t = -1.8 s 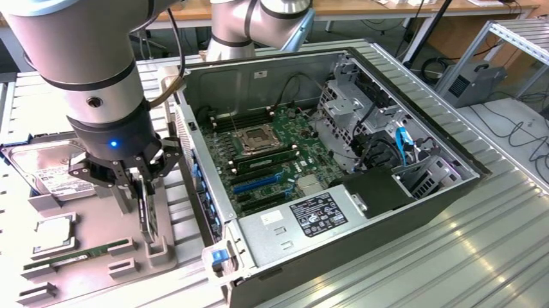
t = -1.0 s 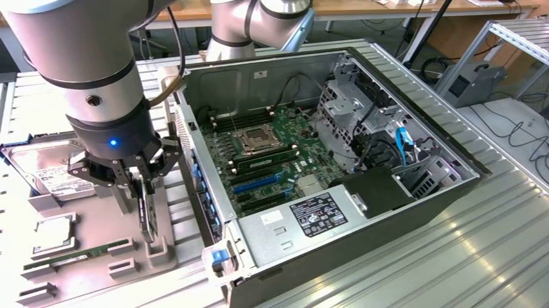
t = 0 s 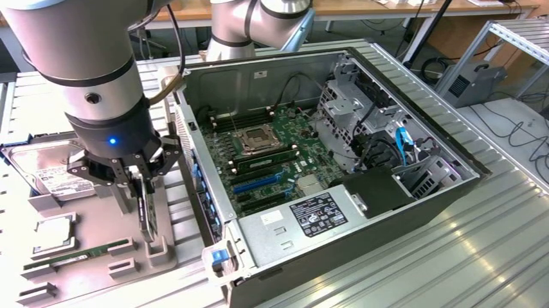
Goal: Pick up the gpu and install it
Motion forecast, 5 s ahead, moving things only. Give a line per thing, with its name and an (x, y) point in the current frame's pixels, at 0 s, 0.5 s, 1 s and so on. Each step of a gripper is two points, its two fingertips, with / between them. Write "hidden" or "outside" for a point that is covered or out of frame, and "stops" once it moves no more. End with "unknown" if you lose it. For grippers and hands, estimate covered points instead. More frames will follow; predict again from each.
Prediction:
graphics card: (147, 207) (146, 206) (146, 206) (145, 205) (145, 205) (144, 203) (144, 202) (143, 200) (142, 197) stops
black two-finger gripper: (135, 197)/(151, 193) (134, 196)/(151, 192) (134, 195)/(150, 191) (134, 194)/(150, 191) (134, 194)/(149, 190) (133, 192)/(149, 188) (133, 191)/(148, 187) (132, 189)/(147, 185) (130, 185)/(146, 181) stops

